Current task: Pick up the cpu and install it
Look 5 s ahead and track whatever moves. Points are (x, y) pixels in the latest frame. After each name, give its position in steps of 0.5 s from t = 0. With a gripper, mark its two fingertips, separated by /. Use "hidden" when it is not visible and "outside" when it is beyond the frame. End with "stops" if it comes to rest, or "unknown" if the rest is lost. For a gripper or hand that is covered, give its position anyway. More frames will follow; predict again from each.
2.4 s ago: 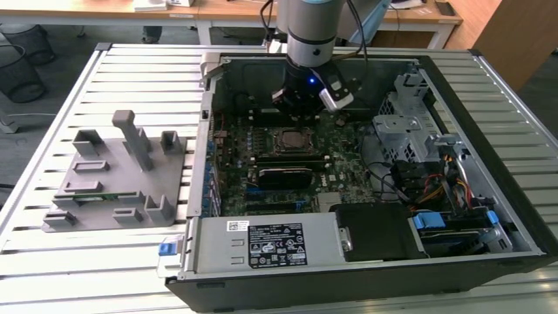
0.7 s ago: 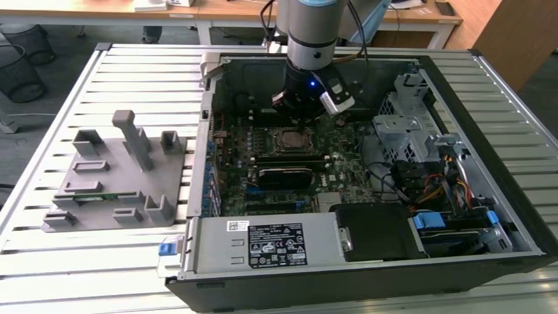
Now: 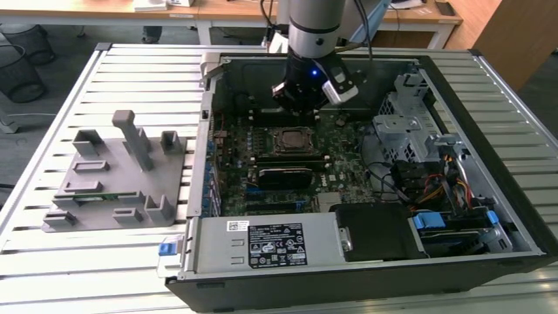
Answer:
gripper: (300, 124)/(300, 125) (301, 119)/(301, 119) (302, 122)/(301, 122) (302, 126)/(302, 126) (302, 130)/(302, 130) (302, 132)/(301, 132) (302, 134)/(302, 134) (302, 136)/(302, 136) (302, 138)/(302, 138) (302, 142)/(302, 142) (297, 144)/(297, 144)

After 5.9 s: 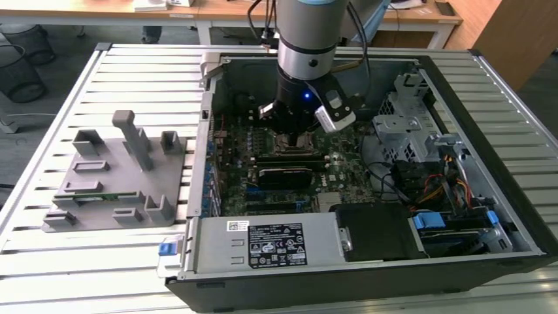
gripper: (292, 146)/(291, 146) (290, 148)/(290, 148) (289, 149)/(288, 149) (287, 151)/(287, 151) (287, 149)/(286, 149) (287, 151)/(286, 151) (285, 153)/(285, 153) (283, 155)/(283, 155) stops

